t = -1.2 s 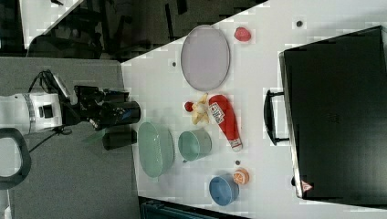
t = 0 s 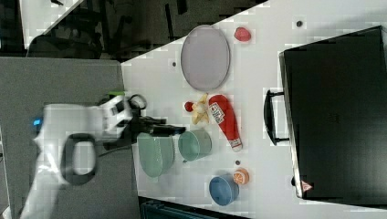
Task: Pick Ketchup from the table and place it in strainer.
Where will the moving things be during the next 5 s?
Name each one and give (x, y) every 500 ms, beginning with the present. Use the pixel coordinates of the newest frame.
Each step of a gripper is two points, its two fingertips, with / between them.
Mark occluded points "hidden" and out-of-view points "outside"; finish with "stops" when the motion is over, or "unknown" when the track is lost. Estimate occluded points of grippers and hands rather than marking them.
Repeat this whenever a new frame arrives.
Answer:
red ketchup bottle: (225, 120) (225, 120) (225, 120) (213, 120) (193, 121) (172, 121) (141, 126) (134, 132) (144, 139) (153, 146) (155, 148)
black robot gripper: (166, 122)/(184, 129) (188, 119)/(203, 124) (210, 117)/(222, 119) (208, 117)/(219, 119) (190, 119)/(202, 121) (172, 121)/(184, 123) (143, 127)/(154, 129) (134, 134)/(145, 136) (139, 141)/(148, 143) (144, 148)/(152, 151) (133, 141)/(145, 149)

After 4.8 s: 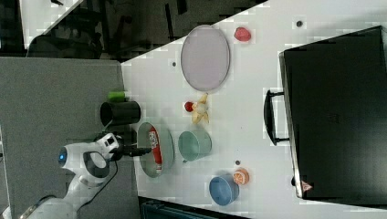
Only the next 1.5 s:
black robot gripper: (138, 146)/(151, 150) (126, 134)/(137, 147) (114, 123)/(122, 143) (105, 114)/(112, 141)

